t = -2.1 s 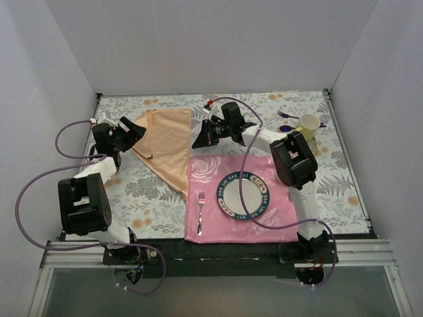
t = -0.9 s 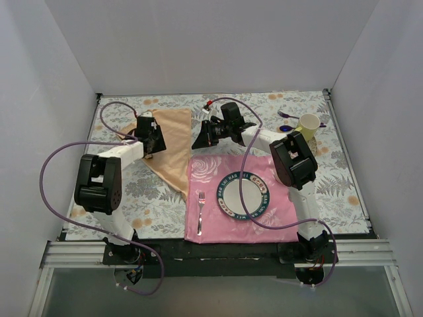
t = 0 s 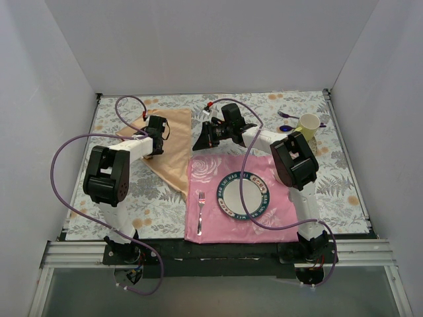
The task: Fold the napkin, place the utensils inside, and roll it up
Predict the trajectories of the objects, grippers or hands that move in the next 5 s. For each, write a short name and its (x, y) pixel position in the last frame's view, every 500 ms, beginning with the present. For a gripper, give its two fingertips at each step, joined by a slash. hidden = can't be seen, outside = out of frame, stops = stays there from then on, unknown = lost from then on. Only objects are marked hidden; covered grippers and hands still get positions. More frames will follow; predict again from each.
robot's left gripper: (147, 152)/(153, 151) (146, 153)/(151, 153) (147, 154)/(149, 154) (145, 154)/(147, 153) (146, 155)/(148, 155) (142, 154)/(152, 152) (160, 153)/(168, 151) (171, 192)/(178, 179) (175, 200)/(180, 185) (178, 193)/(180, 186) (177, 178)/(177, 177)
robot's right gripper: (193, 149)/(193, 149) (193, 149)/(193, 149) (193, 149)/(193, 149) (193, 149)/(193, 149) (193, 149)/(193, 149) (193, 149)/(193, 149) (195, 151)/(196, 150) (209, 147)/(211, 147) (208, 157)/(210, 157) (202, 162)/(205, 161) (193, 171)/(199, 167)

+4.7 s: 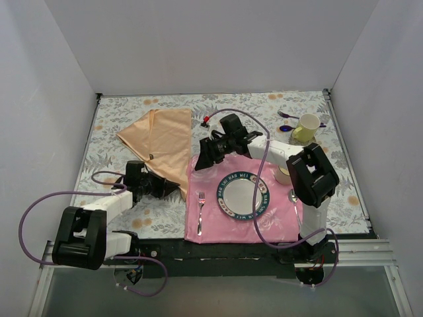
robot's left gripper: (179, 186)/(179, 184) (175, 177)/(176, 175) (176, 174)/(176, 173) (176, 174)/(176, 173) (171, 185)/(175, 176) (168, 177)/(176, 172) (188, 192)/(195, 195) (182, 194)/(190, 198) (181, 194)/(188, 197) (180, 195)/(183, 196) (168, 173)/(170, 173)
robot's right gripper: (195, 168)/(201, 165) (190, 176)/(194, 172) (179, 189)/(184, 185) (179, 187)/(180, 187) (181, 185)/(181, 185) (187, 189)/(189, 187) (219, 170)/(223, 169) (221, 174)/(224, 172) stops

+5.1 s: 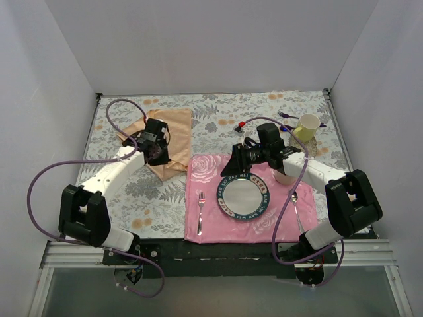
robot's left gripper: (163, 162)/(165, 162) (144, 148)/(145, 148) (135, 135)/(136, 134) (127, 133)/(128, 132) (127, 135)/(128, 134) (119, 133)/(125, 127) (124, 133)/(131, 126) (124, 136)/(134, 129) (123, 136)/(132, 131) (125, 136)/(128, 135) (120, 136)/(124, 133)
robot's right gripper: (220, 174)/(223, 173) (221, 175)/(223, 173) (220, 176)/(223, 175) (220, 176)/(223, 175) (220, 176)/(223, 175) (220, 176)/(222, 175) (215, 170)/(217, 169) (215, 170)/(217, 169) (215, 170)/(217, 169) (199, 143)/(200, 143) (181, 140)/(182, 140)

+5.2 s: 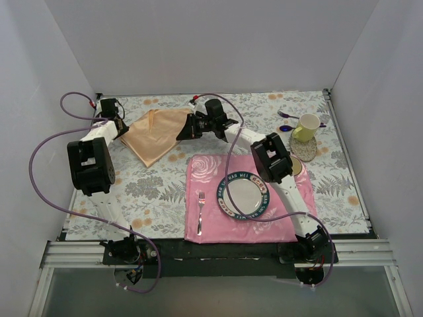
peach cloth napkin: (157, 133) (157, 133) (157, 133) (157, 133) (157, 133) (157, 133) (157, 133) (157, 133) (158, 136) (162, 143) (164, 147)
robot's left gripper: (118, 134)/(122, 131) (118, 134)/(122, 132) (114, 137)/(122, 132) (122, 155)/(125, 145) (149, 163)/(154, 154) (149, 169)/(152, 161) (146, 171)/(148, 165) (147, 168)/(148, 164) (151, 168)/(151, 166) (165, 180)/(166, 178) (153, 174)/(161, 157)
robot's right gripper: (177, 138)/(177, 139) (177, 138)/(178, 138) (177, 136)/(178, 136) (174, 128)/(181, 124) (186, 139)/(195, 141) (192, 146)/(202, 147) (196, 147)/(205, 148) (196, 147)/(205, 148) (197, 146)/(206, 146) (199, 148)/(209, 147) (187, 151)/(197, 142)

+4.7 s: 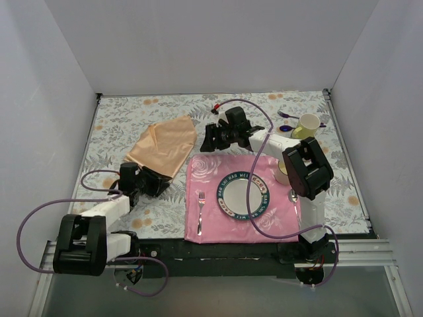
robot's left gripper: (168, 184)/(171, 177) (127, 167)/(132, 148) (132, 171)/(135, 157) (128, 169)/(133, 159) (128, 163)/(132, 156) (129, 163)/(132, 159) (130, 158)/(131, 157) stops
robot's right gripper: (200, 150)/(209, 148) (172, 158)/(180, 144) (165, 171)/(170, 155) (163, 168)/(167, 153) (161, 169)/(166, 153) (157, 171)/(162, 155) (150, 178)/(152, 161) (147, 175)/(149, 158) (143, 175)/(146, 158) (146, 169)/(148, 157) (148, 164)/(148, 162)

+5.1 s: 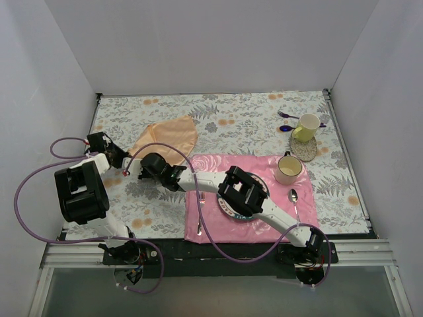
peach cloth napkin: (164, 147) (164, 146) (164, 146) (165, 145) (167, 144) (168, 143) (169, 143) (170, 147) (169, 147) (169, 145) (172, 143)
robot's left gripper: (131, 158)/(132, 156) (131, 158)/(132, 156) (128, 160)/(133, 154) (122, 157)/(130, 146) (130, 165)/(140, 152) (136, 159)/(143, 150) (139, 157)/(140, 156) (139, 159)/(140, 157) (138, 159)/(140, 157) (137, 160)/(141, 154) (129, 168)/(140, 156)
robot's right gripper: (148, 164)/(148, 162) (147, 166)/(147, 166) (148, 165)/(148, 165) (151, 164)/(151, 164) (156, 162)/(156, 162) (155, 163)/(155, 163) (156, 164)/(156, 164) (152, 175)/(155, 167) (154, 171)/(156, 166) (154, 169)/(154, 169) (161, 164)/(161, 164)

